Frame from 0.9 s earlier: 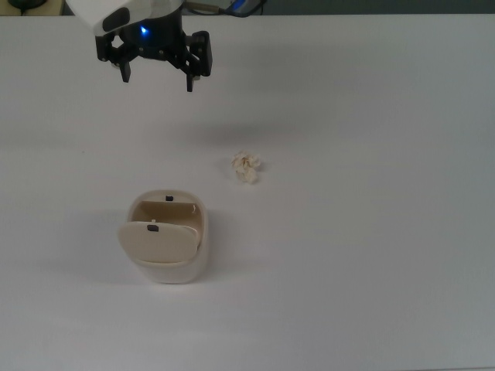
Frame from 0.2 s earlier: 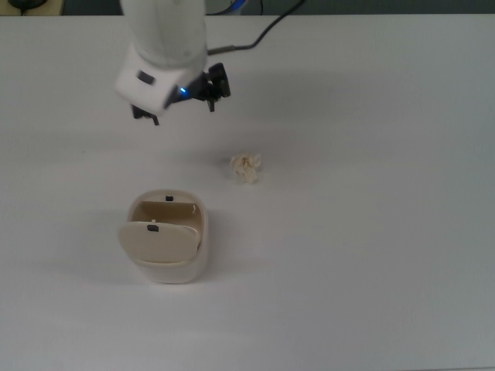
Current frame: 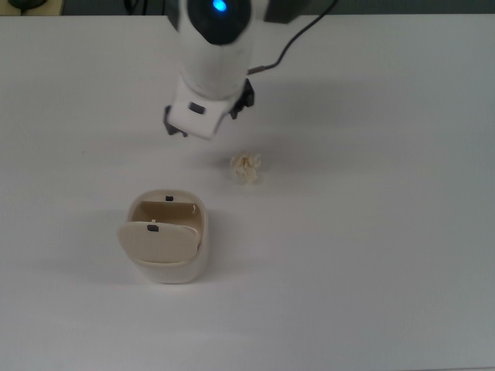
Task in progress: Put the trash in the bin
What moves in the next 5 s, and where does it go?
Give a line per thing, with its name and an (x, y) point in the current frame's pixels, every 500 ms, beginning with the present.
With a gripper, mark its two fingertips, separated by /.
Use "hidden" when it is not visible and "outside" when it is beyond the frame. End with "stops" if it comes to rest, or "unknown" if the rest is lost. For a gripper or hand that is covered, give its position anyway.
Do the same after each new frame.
crumpled white paper ball: (246, 168) (246, 168) (246, 168) (201, 149) (157, 155) (158, 197) hidden hidden hidden hidden hidden
gripper: (185, 131)/(230, 115) (221, 165)/(258, 146) (227, 170)/(250, 158) (200, 157)/(217, 153) (131, 142)/(155, 141) (146, 197)/(171, 195) (132, 201)/(187, 199) (110, 92)/(170, 97) (113, 46)/(172, 56) (130, 47)/(190, 51) (121, 33)/(181, 39)

